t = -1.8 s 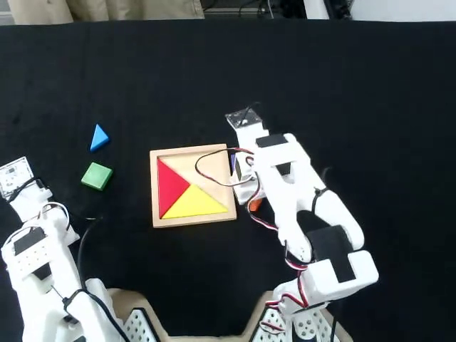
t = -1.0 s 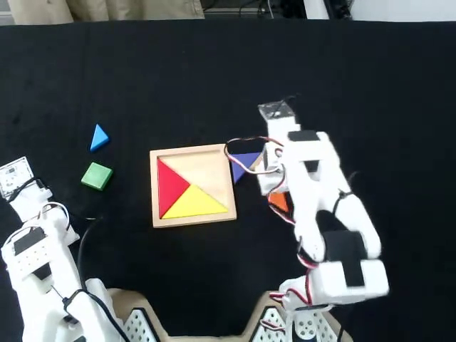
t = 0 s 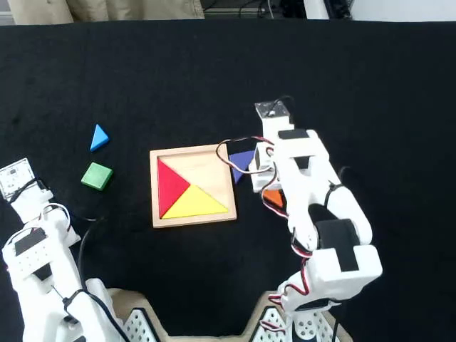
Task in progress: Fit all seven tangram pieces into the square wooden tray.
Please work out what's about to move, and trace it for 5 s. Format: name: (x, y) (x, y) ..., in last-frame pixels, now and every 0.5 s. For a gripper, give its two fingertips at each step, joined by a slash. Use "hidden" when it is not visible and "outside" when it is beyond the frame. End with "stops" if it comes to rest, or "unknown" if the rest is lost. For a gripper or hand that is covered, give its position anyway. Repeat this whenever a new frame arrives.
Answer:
orange parallelogram: (271, 194) (240, 183) (223, 181) (215, 187) (214, 190) (215, 190) (215, 188) (212, 185) (214, 186) (218, 188) (218, 188)
left gripper: (63, 239)/(72, 236) (63, 239)/(72, 236) (63, 239)/(72, 236) (63, 239)/(72, 236) (63, 239)/(72, 236) (63, 239)/(72, 236) (63, 239)/(72, 236) (63, 239)/(72, 236) (63, 239)/(72, 236) (63, 239)/(72, 236) (62, 222)/(74, 219)
right gripper: (281, 187)/(261, 192) (249, 178)/(230, 186) (230, 175)/(212, 184) (221, 182)/(203, 191) (220, 185)/(203, 195) (221, 185)/(203, 195) (220, 178)/(201, 188) (214, 162)/(197, 172) (213, 164)/(197, 174) (219, 170)/(207, 179) (241, 166)/(226, 174)

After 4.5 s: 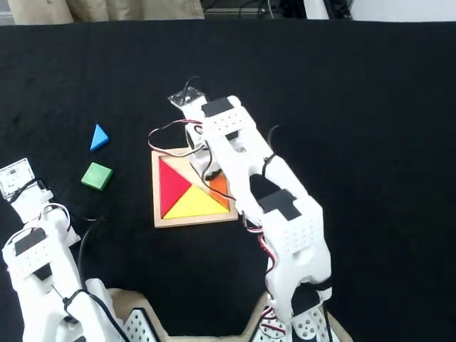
small tan triangle: hidden hidden hidden hidden hidden hidden hidden hidden (265, 153) (276, 155) (256, 164)
left gripper: (63, 239)/(72, 236) (62, 222)/(74, 219) (60, 205)/(77, 201) (68, 190)/(87, 187) (103, 190)/(121, 188) (116, 203)/(131, 203) (124, 206)/(138, 206) (118, 203)/(132, 201) (113, 201)/(126, 198) stops
right gripper: (219, 170)/(207, 179) (241, 166)/(226, 174) (262, 162)/(245, 169) (279, 160)/(261, 165) (277, 163)/(257, 169) (267, 169)/(244, 176) (269, 162)/(248, 170) (271, 157)/(252, 164) (275, 152)/(259, 158) (285, 151)/(269, 156) (266, 159)/(249, 165)

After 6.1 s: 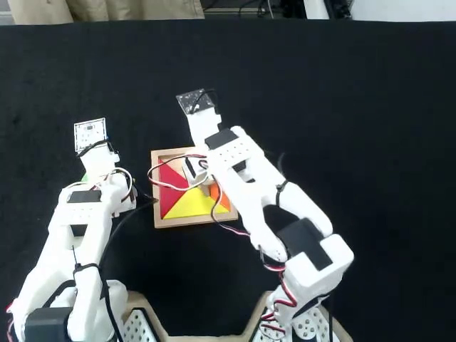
right gripper: (214, 179)/(198, 186) (214, 176)/(198, 183) (212, 177)/(196, 184) (208, 179)/(192, 187) (204, 181)/(189, 190) (200, 179)/(184, 189) (195, 175)/(180, 185) (207, 170)/(191, 179) (207, 167)/(191, 176) (213, 160)/(197, 168) (226, 149)/(211, 155)

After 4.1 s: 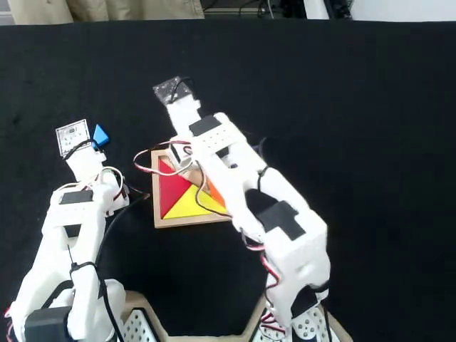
purple triangle: (242, 160) (243, 160) (244, 160) (244, 163) (248, 178) (259, 199) stops
right gripper: (203, 167)/(187, 177) (216, 157)/(201, 164) (231, 147)/(216, 152) (261, 148)/(246, 153) (269, 162)/(255, 167) (292, 189)/(280, 196) (288, 203)/(278, 220) (271, 187)/(266, 210) (262, 181)/(259, 206) (259, 183)/(258, 209) (258, 185)/(259, 210)

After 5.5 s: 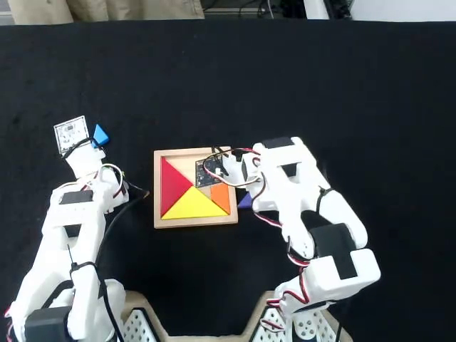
purple triangle: (257, 199) (257, 200) (230, 173) (217, 161) stops
left gripper: (105, 201)/(118, 196) (105, 201)/(118, 196) (105, 201)/(118, 196) (105, 201)/(118, 196) (105, 201)/(118, 196) (105, 201)/(118, 196) (105, 201)/(118, 196) (96, 200)/(110, 194) (87, 199)/(102, 193) (78, 197)/(93, 191) (71, 181)/(100, 178)
right gripper: (260, 187)/(259, 209) (261, 187)/(259, 209) (240, 171)/(232, 188) (227, 162)/(215, 176) (221, 159)/(209, 172) (222, 162)/(209, 175) (224, 165)/(212, 179) (238, 163)/(222, 174) (251, 162)/(232, 170) (264, 160)/(242, 165) (264, 160)/(241, 165)

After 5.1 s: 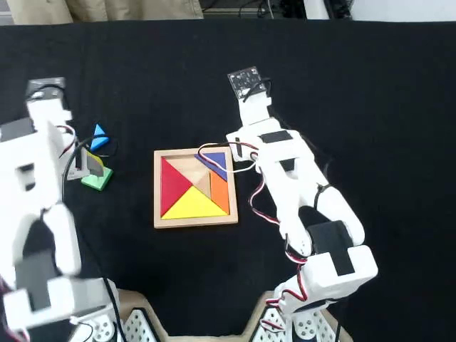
green square: (97, 176) (92, 177) (91, 178) (89, 177) (86, 176) hidden hidden hidden (188, 170) (189, 170) (193, 175)
left gripper: (69, 178)/(102, 175) (74, 172)/(107, 175) (77, 168)/(108, 175) (76, 169)/(104, 177) (74, 173)/(98, 180) (110, 175)/(131, 184) (172, 176)/(190, 187) (180, 167)/(199, 180) (178, 164)/(196, 176) (180, 165)/(198, 177) (183, 169)/(207, 181)
right gripper: (264, 160)/(241, 165) (263, 160)/(240, 165) (265, 156)/(243, 161) (267, 153)/(244, 159) (267, 153)/(244, 159) (276, 153)/(253, 157) (290, 152)/(268, 153) (294, 152)/(271, 152) stops

